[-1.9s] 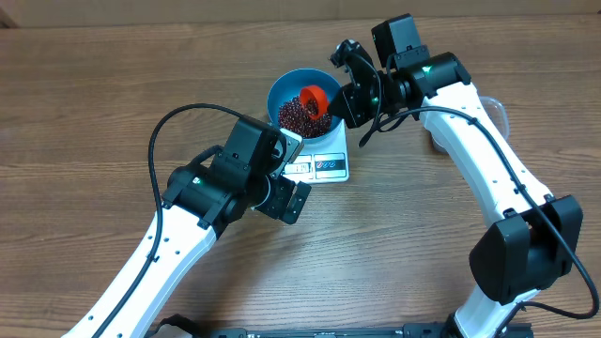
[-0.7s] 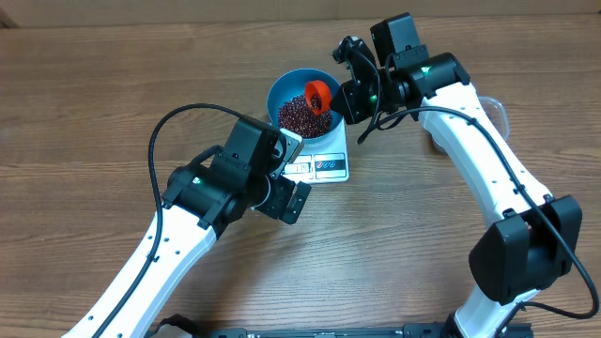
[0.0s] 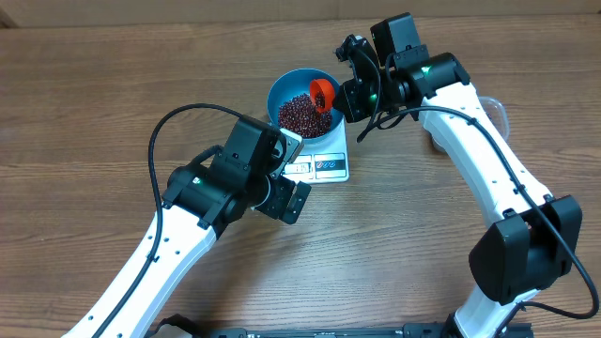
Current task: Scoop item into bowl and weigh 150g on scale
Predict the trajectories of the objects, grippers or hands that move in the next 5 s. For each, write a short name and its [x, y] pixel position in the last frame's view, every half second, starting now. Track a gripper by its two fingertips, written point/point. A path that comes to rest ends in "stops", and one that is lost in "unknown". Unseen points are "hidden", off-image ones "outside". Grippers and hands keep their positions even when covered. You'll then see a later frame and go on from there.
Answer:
red scoop: [324, 96] [313, 102] [314, 102] [316, 101] [319, 99] [323, 96] [322, 94] [319, 98] [314, 102] [314, 109] [316, 107]
robot's right gripper: [338, 104]/[338, 104] [330, 108]/[330, 108] [333, 107]/[333, 107] [329, 113]/[329, 113] [333, 107]/[333, 107] [335, 107]/[335, 107] [333, 107]/[333, 107] [329, 109]/[329, 109] [325, 111]/[325, 111] [328, 118]/[328, 118] [335, 113]/[335, 113]

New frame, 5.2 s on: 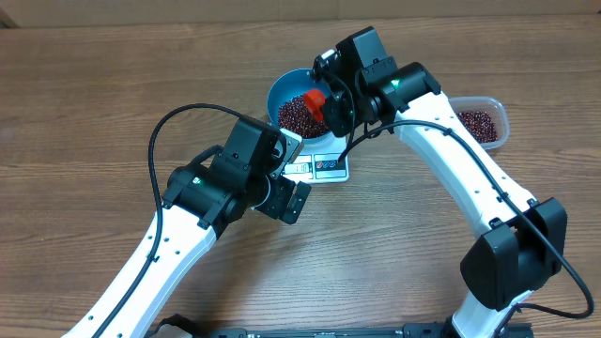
red scoop: [317, 105] [320, 101] [359, 85] [464, 68] hidden hidden hidden hidden hidden [453, 126] [458, 126]
robot's right gripper: [331, 113]/[331, 113] [332, 111]/[332, 111] [361, 91]/[361, 91] [478, 93]/[478, 93] [476, 122]/[476, 122] [464, 129]/[464, 129] [455, 136]/[455, 136] [448, 137]/[448, 137] [444, 135]/[444, 135] [450, 135]/[450, 135] [465, 133]/[465, 133]

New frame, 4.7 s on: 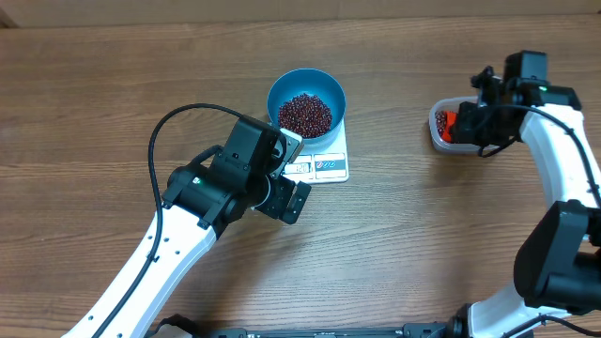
red scoop: [453, 126] [461, 127] [460, 124] [467, 121] [449, 105] [386, 86] [350, 83] [341, 86] [333, 88] [332, 92] [327, 96]
robot's right gripper: [454, 132]/[454, 132] [467, 132]/[467, 132] [471, 131]/[471, 131] [479, 132]/[479, 132] [476, 119]/[476, 119] [403, 91]/[403, 91] [349, 102]/[349, 102] [345, 102]/[345, 102] [343, 103]/[343, 103] [343, 104]/[343, 104] [341, 110]/[341, 110]

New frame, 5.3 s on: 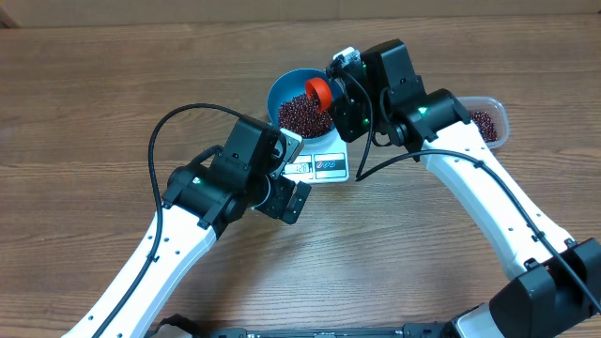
red scoop: [321, 96] [319, 93] [317, 92] [316, 90] [318, 89] [319, 88] [321, 87] [326, 84] [326, 87] [326, 89] [405, 85]
robot's right gripper: [334, 109]/[334, 109] [333, 107]/[333, 107] [332, 107]/[332, 107] [330, 108]/[330, 108] [333, 104]/[333, 104] [334, 103]/[334, 103] [334, 108]/[334, 108] [339, 101]/[339, 101] [336, 109]/[336, 109] [340, 102]/[340, 102] [362, 95]/[362, 95]

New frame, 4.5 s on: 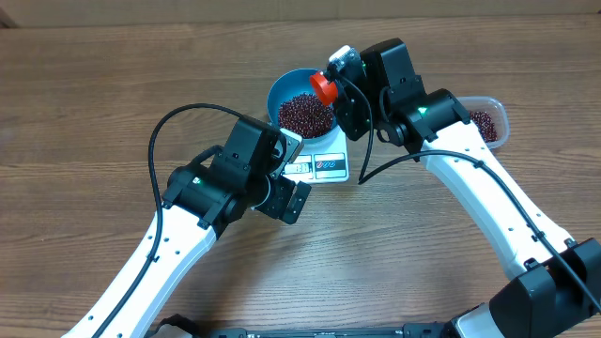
red scoop: [326, 89] [405, 85] [469, 81] hidden hidden hidden [452, 125] [454, 125] [457, 126] [462, 124] [459, 113]
robot's right gripper: [340, 102]/[340, 102] [362, 95]/[362, 95] [481, 103]/[481, 103] [479, 120]/[479, 120] [470, 136]/[470, 136] [453, 135]/[453, 135] [450, 135]/[450, 135] [458, 134]/[458, 134] [464, 132]/[464, 132] [468, 132]/[468, 132] [480, 127]/[480, 127]

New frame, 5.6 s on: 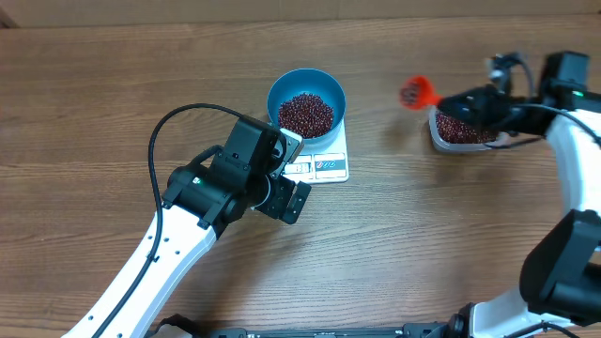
red scoop: [421, 94] [347, 95] [320, 100] [322, 100] [320, 101] [321, 101] [320, 103] stops
robot's right gripper: [437, 106]/[437, 106] [357, 101]/[357, 101] [338, 109]/[338, 109] [338, 110]/[338, 110] [334, 114]/[334, 114] [336, 113]/[336, 113] [336, 112]/[336, 112] [338, 111]/[338, 111] [335, 115]/[335, 115] stops

